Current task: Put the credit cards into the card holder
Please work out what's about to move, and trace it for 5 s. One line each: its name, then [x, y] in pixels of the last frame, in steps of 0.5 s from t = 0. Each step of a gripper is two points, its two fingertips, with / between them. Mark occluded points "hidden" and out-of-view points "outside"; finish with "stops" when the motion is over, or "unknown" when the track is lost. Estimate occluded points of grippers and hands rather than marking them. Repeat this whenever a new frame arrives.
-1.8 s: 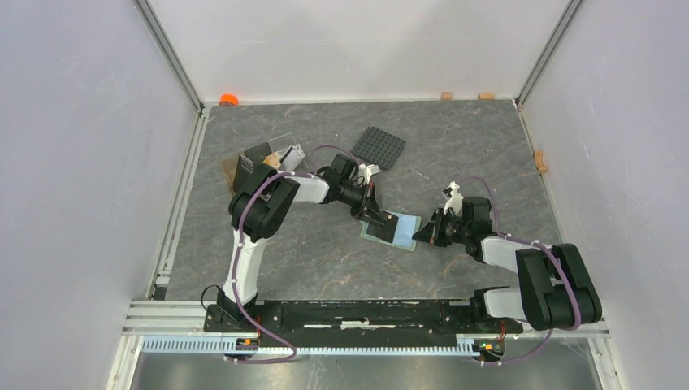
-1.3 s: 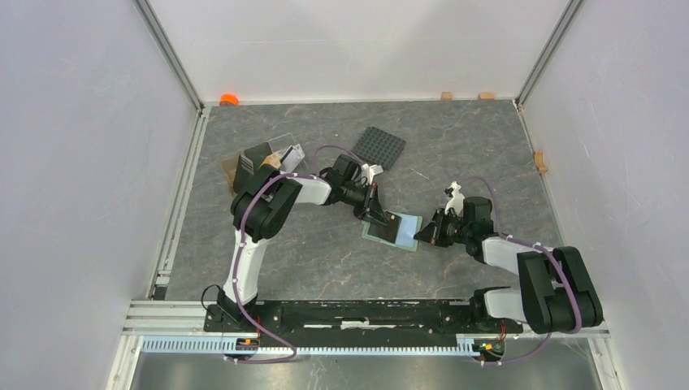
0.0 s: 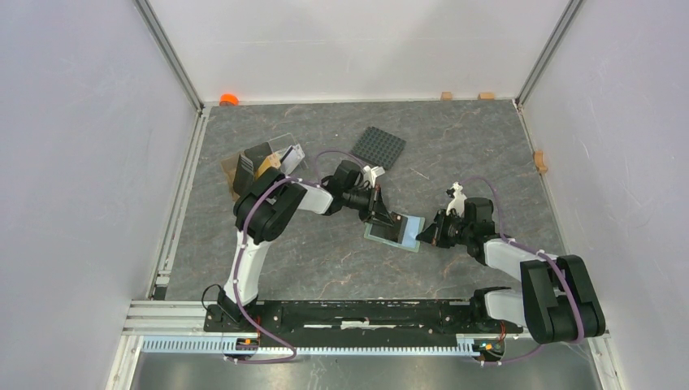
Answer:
black credit card: [389, 227] [395, 227] [399, 227] [400, 227] [403, 227] [408, 227] [415, 225] [417, 227] [408, 229] [401, 230] [401, 231]
robot's left gripper: [395, 226]/[395, 226] [402, 229]/[402, 229] [393, 223]/[399, 224] [394, 227]/[401, 229] [397, 234]/[404, 236] [409, 233]/[415, 234] [389, 216]/[402, 220] [382, 228]/[394, 230] [389, 234]/[391, 234] [381, 253]/[386, 254] [375, 228]/[383, 229]
robot's right gripper: [418, 237]/[418, 237] [419, 237]/[419, 237] [422, 235]/[422, 235] [422, 235]/[422, 235] [422, 234]/[422, 234] [422, 233]/[422, 233] [427, 229]/[427, 229] [432, 230]/[432, 230] [412, 228]/[412, 228] stops

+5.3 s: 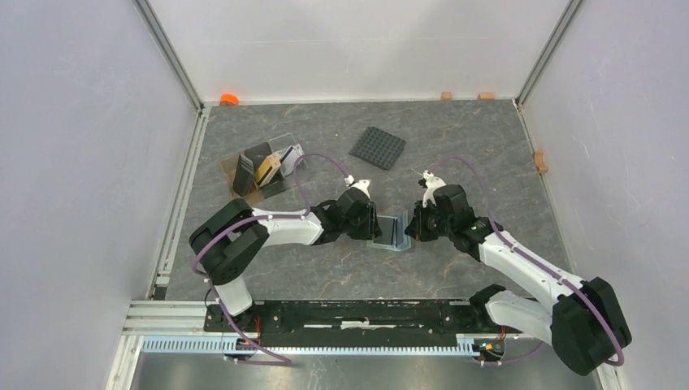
green card holder with clear sleeves: [390, 232] [389, 232] [392, 231] [398, 230] [400, 229] stops
robot's left gripper: [374, 233]/[381, 233] [378, 234]/[383, 234] [375, 236]/[380, 236] [374, 228]/[388, 228] [367, 231]/[384, 233] [365, 229]/[382, 231] [373, 231]/[383, 233] [377, 229]/[386, 230] [368, 230]/[382, 230] [305, 179]/[331, 176] [242, 178]/[269, 171]
robot's right gripper: [406, 231]/[406, 231] [399, 228]/[399, 228] [405, 226]/[405, 226] [416, 227]/[420, 226] [425, 227]/[443, 226] [404, 222]/[414, 220] [397, 240]/[404, 240] [394, 235]/[399, 235] [397, 230]/[403, 230] [410, 216]/[426, 213] [410, 218]/[428, 214]

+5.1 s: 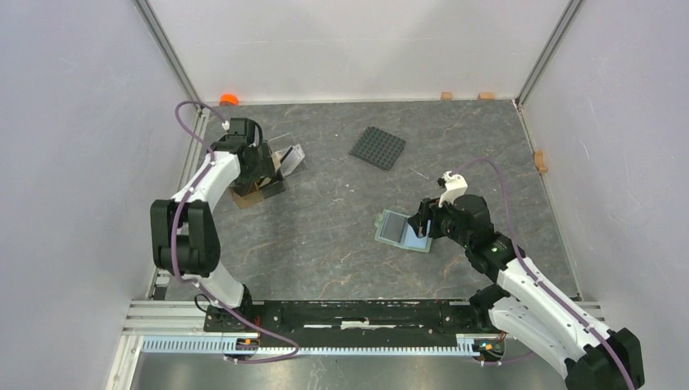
black credit card: [243, 175] [243, 175] [244, 176] [246, 178] [247, 178] [247, 178] [263, 176] [322, 170] [374, 210] [401, 217] [414, 232]
robot's left gripper: [242, 184]/[267, 176] [246, 181]/[265, 175] [251, 177]/[261, 174] [256, 173]/[262, 171] [253, 170]/[253, 170] [239, 166]/[239, 166] [230, 162]/[230, 162] [308, 161]/[308, 161] [371, 208]/[371, 208] [373, 206]/[377, 213] [367, 205]/[385, 209]
robot's right gripper: [409, 219]/[427, 214] [409, 220]/[426, 216] [409, 220]/[426, 216] [408, 222]/[426, 218] [408, 223]/[425, 218] [408, 223]/[425, 218] [407, 223]/[424, 219] [394, 219]/[410, 207] [383, 224]/[390, 210] [394, 213]/[394, 213] [418, 233]/[418, 233]

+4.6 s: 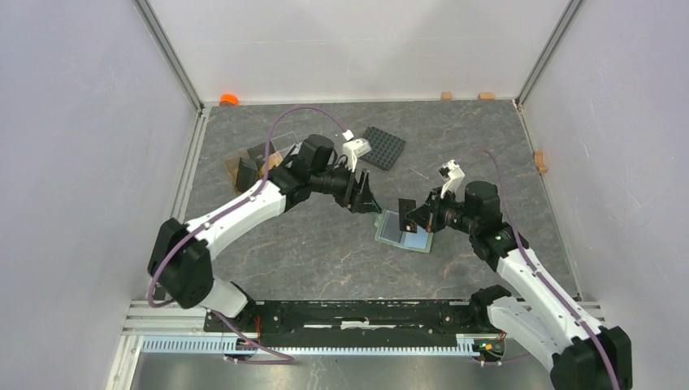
black credit card: [407, 215] [417, 238] [411, 239] [410, 238] [408, 237] [408, 235] [409, 232] [409, 231] [408, 231] [408, 230] [414, 229]
robot's left gripper: [370, 202]/[381, 210] [368, 211]/[386, 214] [373, 221]/[387, 224] [377, 223]/[383, 224] [378, 224]/[380, 224] [378, 224]/[380, 224] [379, 224]/[379, 224] [379, 225]/[380, 225] [380, 225]/[380, 225] [380, 225]/[380, 225] [385, 230]/[385, 230]
robot's right gripper: [407, 214]/[407, 214] [416, 236]/[416, 236] [411, 238]/[411, 238] [409, 235]/[409, 235] [409, 236]/[409, 236] [409, 234]/[409, 234] [410, 231]/[410, 231] [410, 230]/[410, 230] [406, 229]/[406, 229] [403, 228]/[404, 229] [412, 223]/[419, 225]

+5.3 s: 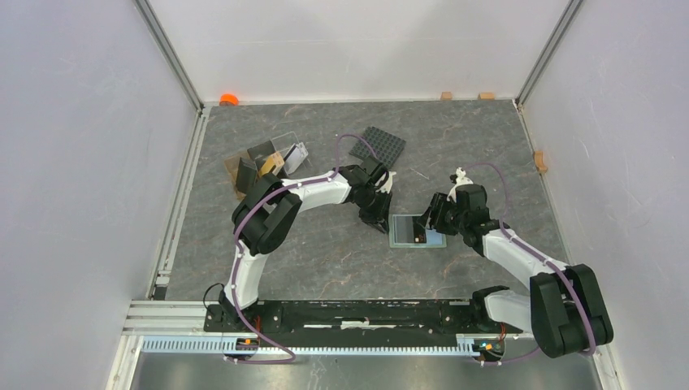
black credit card: [419, 229] [417, 229] [406, 230] stops
robot's left gripper: [387, 232]/[387, 232] [387, 232]/[387, 232] [387, 233]/[388, 233] [375, 224]/[385, 226] [298, 161]/[321, 158] [270, 160]/[293, 156] [271, 168]/[294, 164] [278, 166]/[299, 162] [283, 163]/[295, 160] [282, 162]/[286, 161] [277, 159]/[278, 159]
robot's right gripper: [419, 220]/[432, 223] [410, 231]/[422, 232] [402, 233]/[411, 233] [399, 225]/[413, 222] [408, 218]/[429, 212] [407, 223]/[427, 217] stops

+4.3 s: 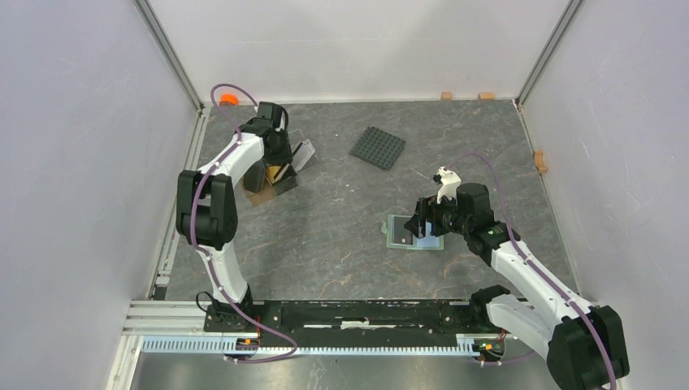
robot's left gripper: [283, 163]/[290, 162] [281, 161]/[284, 161] [272, 156]/[272, 156] [270, 155]/[270, 155] [274, 163]/[275, 163] [277, 163]/[280, 163] [273, 164]/[282, 162] [278, 171]/[297, 166] [285, 170]/[302, 167] [290, 166]/[300, 164] [284, 167]/[298, 164]

